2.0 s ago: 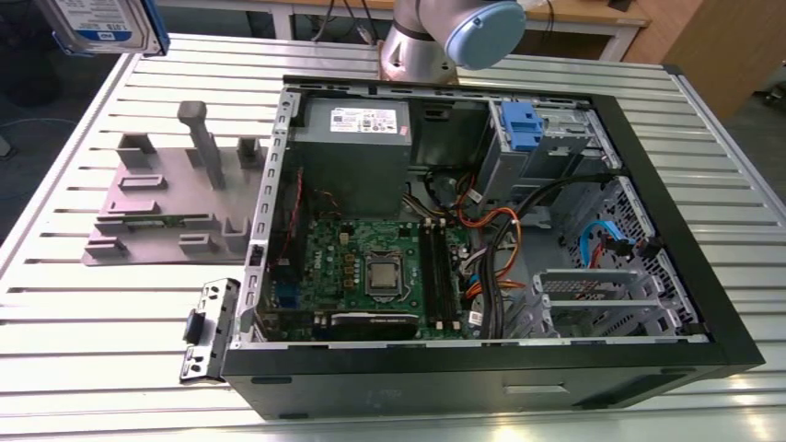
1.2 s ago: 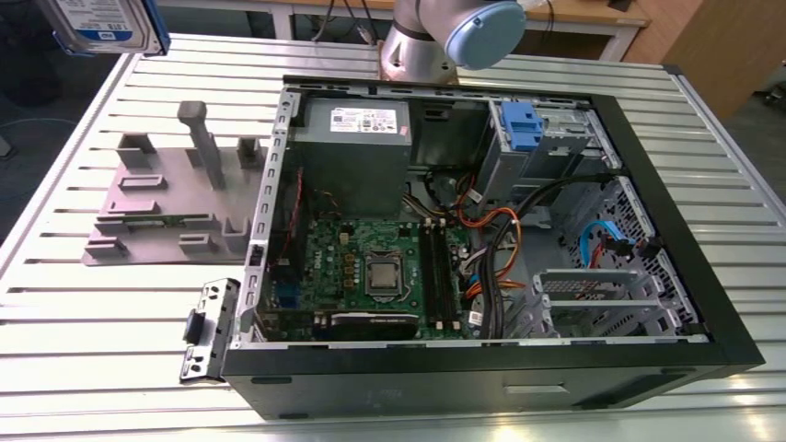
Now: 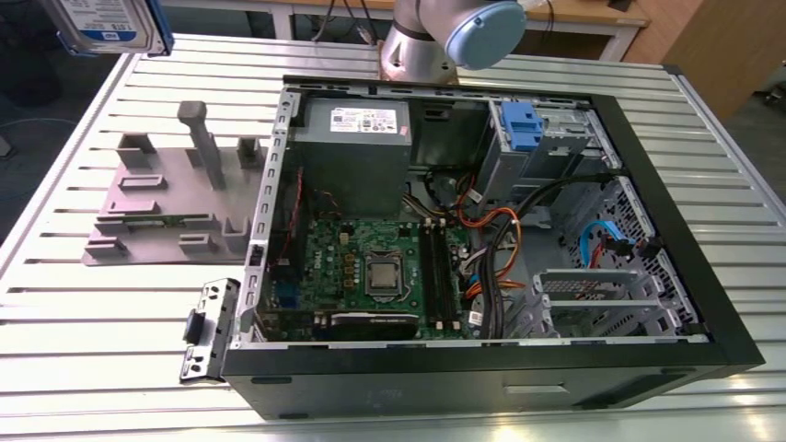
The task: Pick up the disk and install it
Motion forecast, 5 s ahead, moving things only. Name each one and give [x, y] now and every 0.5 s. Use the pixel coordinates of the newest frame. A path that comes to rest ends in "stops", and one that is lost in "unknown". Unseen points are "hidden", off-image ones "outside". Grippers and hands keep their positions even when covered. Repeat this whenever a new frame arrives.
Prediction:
hard disk in blue caddy: [106, 21] [107, 21] [109, 21] [110, 21] [112, 21] [114, 21] [116, 21] [118, 21] [120, 22] stops

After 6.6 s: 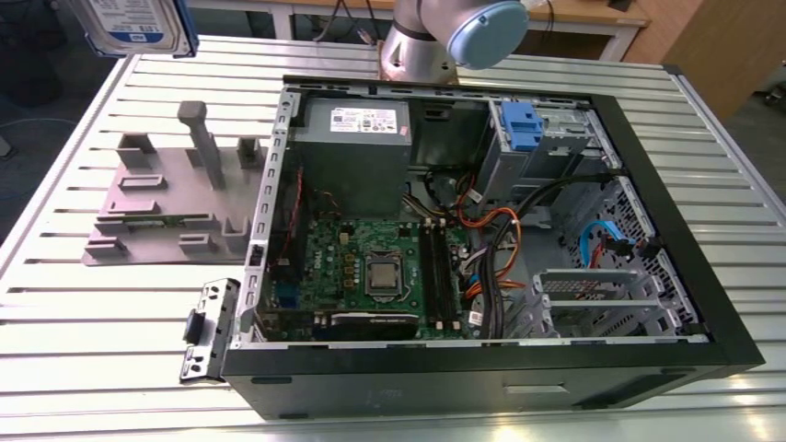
hard disk in blue caddy: [133, 22] [135, 22] [138, 22] [140, 22] [142, 22] [144, 22] [147, 22] [149, 22] [151, 22] stops

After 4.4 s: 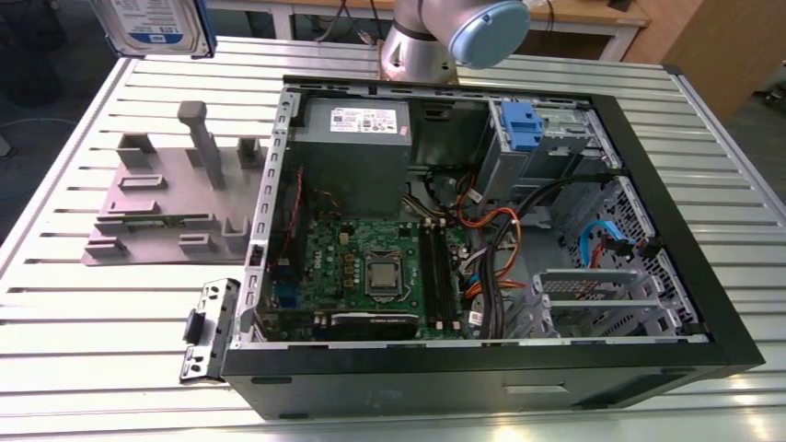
hard disk in blue caddy: [152, 22] [155, 23] [157, 23] [158, 23] [162, 23] [166, 23] [170, 23] [174, 23] [178, 23] [183, 23] [189, 24]

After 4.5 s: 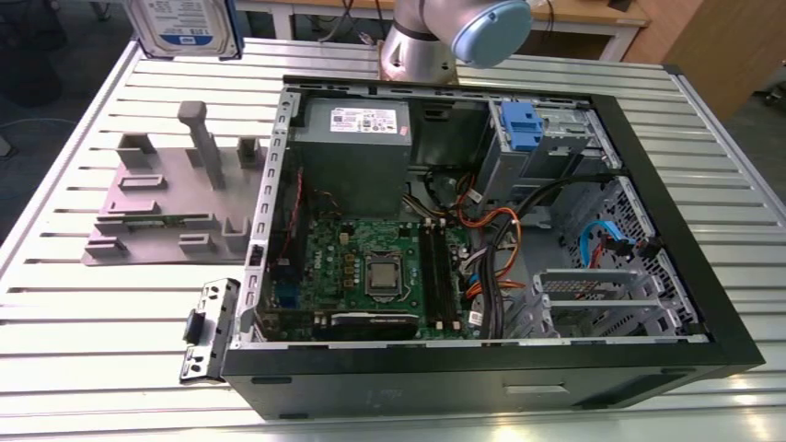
hard disk in blue caddy: [183, 23] [189, 24] [195, 25] [200, 25] [205, 25] [209, 25] [212, 25] [215, 25] [218, 25] stops

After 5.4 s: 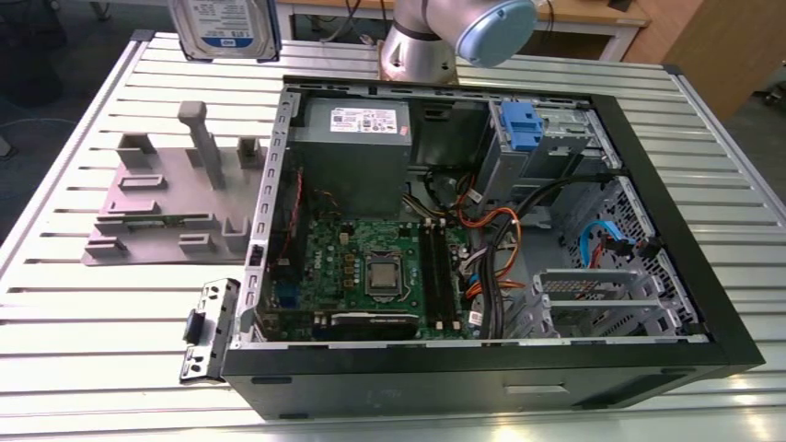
hard disk in blue caddy: [225, 25] [226, 25] [228, 26] [230, 26] [233, 26] [235, 26] [238, 26] [240, 26] stops

